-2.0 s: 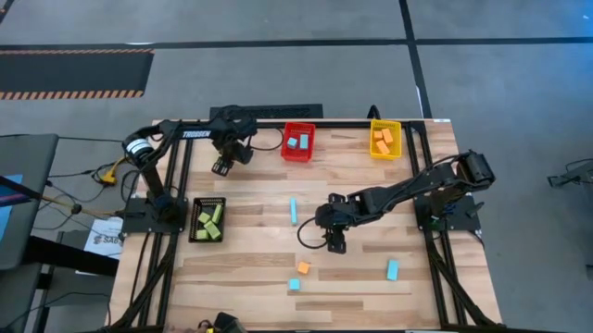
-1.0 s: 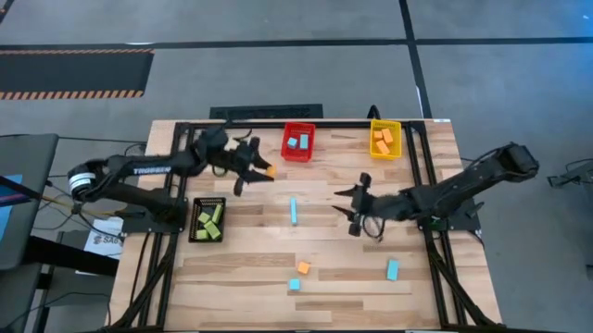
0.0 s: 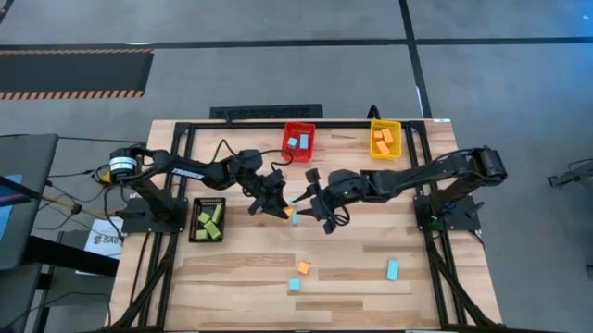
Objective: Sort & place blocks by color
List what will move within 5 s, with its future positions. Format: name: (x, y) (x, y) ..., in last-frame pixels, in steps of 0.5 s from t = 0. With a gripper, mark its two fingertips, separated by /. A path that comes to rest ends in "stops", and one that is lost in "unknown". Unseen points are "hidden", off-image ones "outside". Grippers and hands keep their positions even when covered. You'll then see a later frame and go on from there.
orange block: (287, 212) (286, 214) (315, 202) hidden (380, 148) hidden hidden (376, 147) stops
robot's left gripper: (291, 213)/(288, 216) (289, 215)/(286, 218) (290, 182)/(285, 189) (278, 155)/(280, 166) (274, 162)/(276, 172) (274, 161)/(276, 171) (274, 163)/(275, 173) (276, 188)/(272, 201) (299, 206)/(291, 217) (302, 210)/(293, 216) (298, 212)/(289, 218)
robot's right gripper: (296, 214)/(292, 202) (288, 216)/(286, 211) (316, 208)/(316, 208) (374, 145)/(374, 145) (391, 135)/(391, 135) (381, 145)/(381, 144) (380, 152)/(385, 147) (357, 165)/(365, 156) (346, 204)/(349, 193) (356, 212)/(358, 203) (355, 213)/(357, 204)

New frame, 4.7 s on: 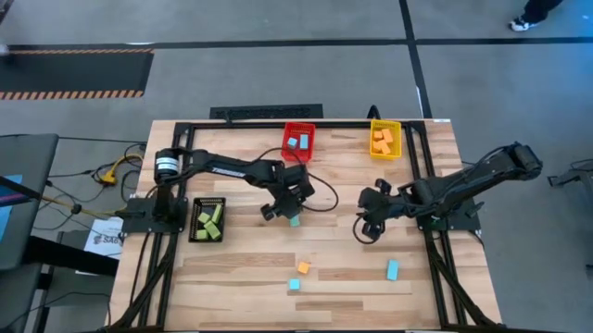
long blue block: (293, 214) (293, 212) (293, 205) (299, 164) (299, 133) (301, 140) (303, 151) (302, 152) (302, 152) hidden hidden
robot's left gripper: (301, 210)/(291, 216) (296, 213)/(287, 219) (295, 210)/(291, 213) (304, 169)/(302, 174) (294, 126)/(298, 128) (298, 127)/(305, 129) (295, 122)/(307, 126) (273, 130)/(281, 142) (294, 146)/(297, 150) (311, 148)/(311, 148) (307, 153)/(307, 153)
robot's right gripper: (357, 214)/(359, 206) (355, 211)/(357, 204) (354, 212)/(357, 205) (354, 211)/(357, 203) (353, 209)/(356, 201) (352, 209)/(354, 202) (353, 214)/(355, 207) (368, 244)/(370, 239) (365, 231)/(367, 227) (363, 226)/(365, 222) (365, 225)/(367, 221)

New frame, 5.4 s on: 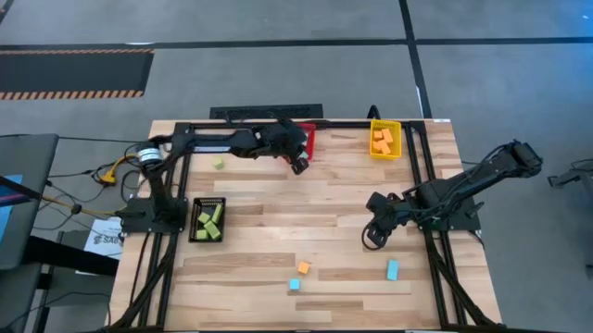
robot's left gripper: (306, 148)/(306, 148) (287, 177)/(287, 177) (262, 209)/(262, 209) (258, 204)/(257, 212) (258, 190)/(258, 206) (258, 190)/(258, 206) (262, 185)/(263, 201) stops
robot's right gripper: (367, 228)/(369, 224) (378, 259)/(381, 256) (328, 259)/(327, 253) (308, 263)/(306, 252) (314, 275)/(304, 256) (311, 278)/(300, 261) (361, 272)/(370, 255) (384, 277)/(402, 270) (385, 276)/(403, 270) (385, 267)/(403, 262) (386, 267)/(399, 254)

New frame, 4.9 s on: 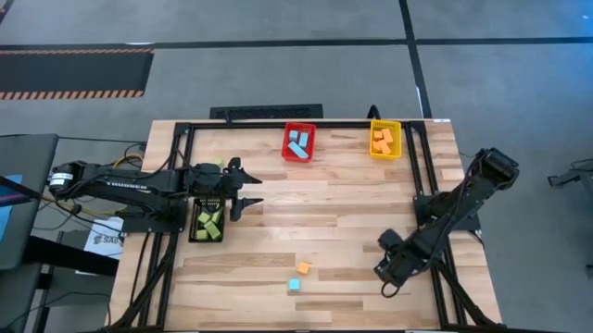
robot's right gripper: (386, 267)/(400, 255) (393, 273)/(383, 255) (393, 269)/(381, 253) (378, 266)/(375, 260) (312, 193)/(313, 187) (298, 142)/(302, 139) (297, 140)/(309, 132) (296, 171)/(304, 159) (313, 265)/(305, 247) (308, 279)/(295, 265) (309, 280)/(295, 267)

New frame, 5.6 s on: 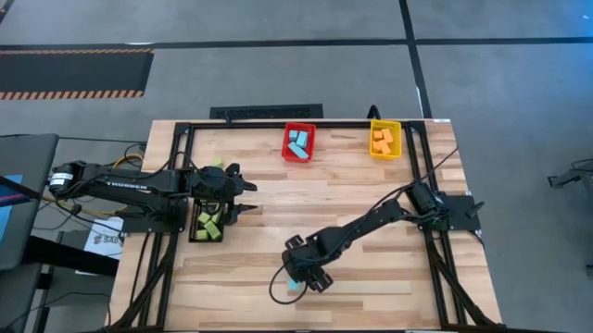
green cube: (219, 164) (219, 164) (219, 164) (219, 164) (219, 164) (219, 164) hidden hidden hidden hidden (257, 215)
robot's left gripper: (257, 191)/(257, 206) (257, 191)/(257, 206) (258, 190)/(258, 206) (258, 190)/(258, 206) (257, 191)/(258, 206) (255, 192)/(256, 207) (223, 155)/(233, 166) (215, 157)/(223, 167) (216, 165)/(219, 171) (245, 172)/(245, 177) (251, 223)/(248, 229)
robot's right gripper: (307, 278)/(298, 266) (328, 261)/(324, 254) (359, 178)/(362, 172) (385, 135)/(391, 132) (383, 136)/(396, 131) (356, 146)/(368, 140) (333, 189)/(340, 178) (335, 200)/(340, 187) (336, 197)/(341, 185) (332, 191)/(338, 178) (312, 180)/(319, 169)

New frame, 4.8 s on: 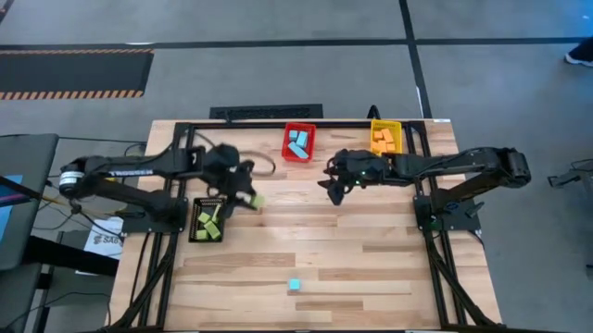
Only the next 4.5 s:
robot's left gripper: (259, 199)/(257, 205) (236, 234)/(233, 240) (217, 246)/(217, 252) (203, 218)/(206, 223) (203, 205)/(212, 219) (241, 213)/(243, 233) (251, 219)/(252, 241) stops
robot's right gripper: (318, 184)/(324, 172) (311, 183)/(318, 173) (304, 210)/(310, 197) (293, 232)/(297, 218) (294, 249)/(295, 234) (296, 296)/(292, 278) stops

